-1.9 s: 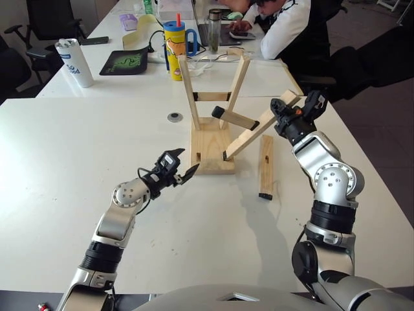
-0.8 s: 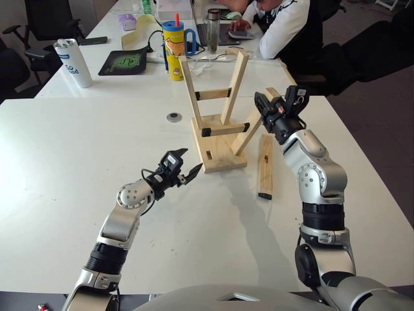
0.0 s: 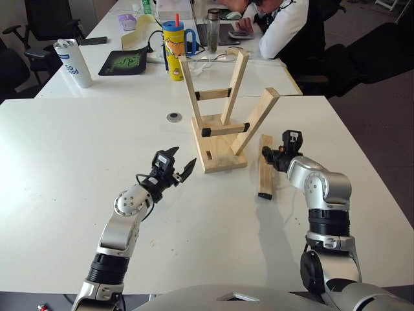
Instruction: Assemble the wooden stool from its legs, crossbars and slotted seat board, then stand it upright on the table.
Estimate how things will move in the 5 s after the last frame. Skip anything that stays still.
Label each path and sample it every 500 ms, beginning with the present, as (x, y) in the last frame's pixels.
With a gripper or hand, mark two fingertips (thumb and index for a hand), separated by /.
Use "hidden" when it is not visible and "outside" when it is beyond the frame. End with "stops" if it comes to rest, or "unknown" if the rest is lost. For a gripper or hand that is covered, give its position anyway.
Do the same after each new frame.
wooden stool leg: (266, 167) (266, 167) (286, 159) (293, 31) (200, 80) (219, 41) (201, 76) (189, 90) (181, 90) (171, 92) (158, 97)
left gripper: (179, 147)/(197, 157) (182, 143)/(200, 154) (184, 141)/(202, 152) (162, 77)/(179, 76) (182, 25)/(195, 21) (180, 38)/(188, 34) (160, 26)/(168, 21) (145, 28)/(152, 23) (133, 41)/(139, 37) (120, 52)/(125, 49) (106, 62)/(111, 58)
right gripper: (264, 148)/(276, 150) (254, 162)/(272, 159) (279, 154)/(294, 151) (281, 0)/(300, 0) (197, 98)/(215, 76) (213, 62)/(234, 40) (198, 94)/(213, 70) (194, 97)/(208, 71) (198, 80)/(214, 53) (207, 73)/(223, 49) (222, 83)/(239, 68)

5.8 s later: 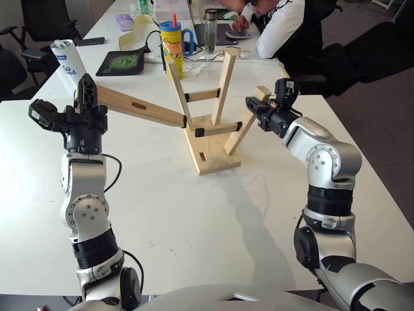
slotted wooden seat board: (211, 144) (216, 136) (217, 135) (216, 135) (217, 135) (218, 136) (219, 136) (220, 135) (222, 135) (224, 135) (226, 135)
wooden stool leg: (136, 105) (160, 122) (172, 126) (175, 127) (183, 123) (191, 121) (197, 119) (197, 119) (197, 120) (202, 119) (202, 117)
wooden stool leg: (180, 95) (193, 84) (199, 82) (197, 83) (197, 83) (200, 83) (204, 82) (207, 82) (208, 82) stops
wooden stool leg: (224, 88) (237, 84) (242, 83) (241, 84) (241, 84) (244, 84) (248, 84) (250, 84) (252, 84) stops
black-tipped wooden crossbar: (218, 130) (219, 123) (219, 121) (218, 121) (217, 122) (219, 121) (221, 119) (222, 120) (222, 120) (226, 119) (227, 120)
black-tipped wooden crossbar: (202, 95) (215, 89) (220, 88) (219, 88) (219, 88) (222, 89) (226, 88) (228, 88) (229, 88) (232, 88) (233, 87)
left gripper: (83, 77)/(87, 74) (120, 94)/(125, 91) (136, 96)/(140, 94) (142, 97)/(146, 95) (157, 87)/(163, 84) (172, 81)/(179, 79) (186, 78)/(194, 75) (186, 79)/(195, 77) (184, 81)/(193, 79) (190, 81)/(199, 80) (197, 99)/(209, 99)
right gripper: (246, 98)/(263, 97) (251, 95)/(266, 95) (252, 96)/(266, 96) (250, 95)/(264, 96) (248, 95)/(262, 95) (250, 95)/(264, 95) (251, 95)/(265, 95) (252, 95)/(265, 95) (252, 95)/(266, 95) (256, 95)/(270, 95) (257, 94)/(271, 94)

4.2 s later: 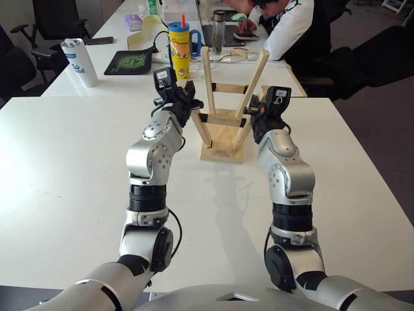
slotted wooden seat board: (223, 135) (226, 135) (226, 135) (221, 135) (218, 136) (214, 136) (212, 137) stops
wooden stool leg: (197, 120) (204, 119) (201, 116) (197, 117) (194, 117) (189, 118) (185, 119) stops
wooden stool leg: (251, 119) (255, 118) (254, 117) (249, 118) (247, 118) (242, 118) (238, 118) stops
wooden stool leg: (209, 82) (213, 81) (210, 81) (203, 82) (199, 82) (193, 83) (187, 84) (187, 84) (188, 84) stops
wooden stool leg: (252, 84) (256, 84) (254, 83) (247, 83) (243, 83) (237, 84) (232, 84) (231, 84) (232, 85) (233, 86) (236, 86)
black-tipped wooden crossbar: (223, 120) (228, 119) (226, 121) (223, 122) (220, 122) (215, 122) (212, 123) stops
black-tipped wooden crossbar: (230, 88) (234, 88) (232, 87) (225, 88) (221, 88) (215, 89) (210, 89) (210, 89) (211, 90) stops
left gripper: (184, 82)/(192, 80) (194, 80)/(203, 80) (199, 111)/(212, 112) (196, 114)/(209, 115) (192, 113)/(208, 114) (180, 104)/(201, 105) (173, 93)/(193, 93) (161, 74)/(181, 74) (151, 48)/(169, 48) (141, 21)/(157, 21) (142, 14)/(155, 13)
right gripper: (253, 95)/(267, 95) (258, 95)/(272, 95) (256, 93)/(270, 94) (252, 94)/(265, 95) (248, 94)/(262, 95) (243, 94)/(257, 94) (239, 92)/(254, 93) (240, 87)/(255, 88) (247, 56)/(264, 56) (254, 25)/(272, 25) (251, 16)/(270, 15)

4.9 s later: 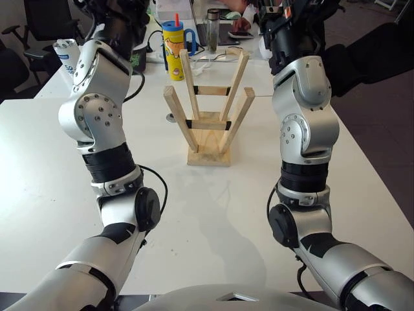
slotted wooden seat board: (210, 138) (215, 139) (215, 139) (226, 141) (224, 140) (223, 139) (224, 138) (230, 136) (227, 137) (224, 152) (222, 162)
wooden stool leg: (181, 119) (188, 122) (191, 121) (201, 121) (200, 122) (199, 122) (202, 118) (210, 114) (203, 117) (190, 119) (183, 121)
wooden stool leg: (237, 121) (245, 123) (246, 123) (258, 126) (257, 125) (255, 124) (258, 124) (265, 123) (259, 123) (226, 142) (205, 154)
wooden stool leg: (190, 84) (198, 86) (199, 85) (215, 86) (211, 86) (208, 85) (215, 82) (222, 80) (217, 83) (233, 97) (243, 107)
wooden stool leg: (234, 86) (242, 87) (243, 87) (259, 91) (255, 89) (252, 88) (258, 89) (265, 87) (261, 88) (269, 118) (274, 137)
black-tipped wooden crossbar: (208, 124) (217, 130) (217, 126) (228, 130) (227, 129) (226, 128) (228, 126) (236, 122) (229, 125) (207, 133) (194, 138)
black-tipped wooden crossbar: (212, 91) (219, 91) (221, 91) (236, 93) (232, 92) (230, 91) (236, 89) (242, 88) (238, 90) (250, 112) (256, 125)
left gripper: (133, 0)/(148, 0) (177, 69)/(184, 67) (142, 0)/(153, 0) (188, 80)/(194, 78) (116, 60)/(122, 59) (86, 54)/(93, 54) (181, 102)/(186, 102) (196, 140)/(200, 139) (186, 140)/(190, 139) (164, 133)/(168, 132) (156, 142)/(160, 142)
right gripper: (260, 0)/(279, 0) (217, 80)/(232, 75) outside (227, 79)/(242, 72) (294, 42)/(310, 42) (321, 24)/(337, 28) (247, 60)/(262, 58) (256, 58)/(271, 58) (255, 105)/(265, 94) (220, 86)/(230, 72) (214, 96)/(223, 85)
human hand on the left: (239, 30)/(232, 29) (246, 36)/(240, 34) (239, 30)/(233, 29) (248, 35)/(241, 33) (245, 32)/(238, 31) (244, 31)/(237, 29) (246, 33)/(239, 30) (248, 33)/(240, 30) (244, 30)/(237, 28) stops

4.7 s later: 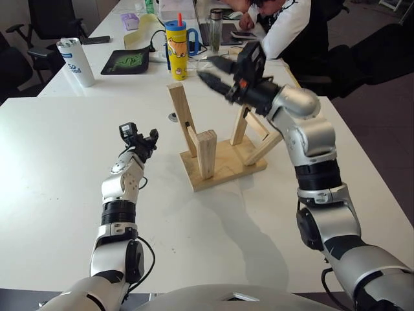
slotted wooden seat board: (223, 162) (221, 162) (220, 162) (205, 163) (197, 155) (196, 150) (199, 150) (202, 149) (191, 91) (197, 79) (196, 86)
wooden stool leg: (184, 121) (182, 121) (180, 121) (164, 139) (155, 121) (157, 105) (162, 107) (165, 107) (152, 82) (156, 137) (159, 140)
wooden stool leg: (207, 154) (204, 154) (201, 154) (227, 152) (234, 117) (224, 98) (222, 99) (224, 99) (212, 54) (238, 137) (235, 138)
wooden stool leg: (243, 108) (242, 107) (241, 106) (190, 111) (166, 114) (163, 129) (164, 140) (167, 140) (165, 124) (170, 120) (169, 116)
wooden stool leg: (275, 137) (274, 136) (273, 136) (245, 121) (224, 110) (216, 124) (217, 134) (219, 133) (217, 106) (226, 120) (224, 115)
black-tipped wooden crossbar: (195, 138) (193, 138) (190, 138) (173, 135) (162, 120) (161, 119) (163, 124) (166, 124) (158, 102) (164, 126) (165, 125)
black-tipped wooden crossbar: (257, 125) (255, 125) (253, 125) (238, 130) (227, 115) (220, 113) (219, 119) (221, 119) (215, 80) (232, 126) (229, 124)
left gripper: (152, 130)/(156, 130) (159, 149)/(163, 150) (166, 169)/(170, 170) (158, 171)/(162, 173) (149, 156)/(153, 156) (144, 143)/(148, 143) (151, 155)/(155, 155) (156, 161)/(160, 162) (146, 125)/(151, 128) (132, 83)/(138, 84) (128, 109)/(133, 108)
right gripper: (197, 73)/(208, 58) (226, 112)/(234, 103) (254, 151)/(259, 149) (245, 169)/(250, 168) (240, 160)/(243, 157) (241, 146)/(243, 143) (242, 145)/(245, 142) (241, 153)/(245, 150) (247, 82)/(251, 78) (252, 47)/(257, 45) (264, 87)/(269, 86)
human hand on the left: (247, 29)/(240, 27) (245, 29)/(238, 27) (243, 30)/(236, 28) (242, 29)/(235, 27) (244, 23)/(238, 19) (241, 16)/(232, 12) (237, 14)/(227, 10) (237, 14)/(228, 11) (235, 16)/(226, 14) stops

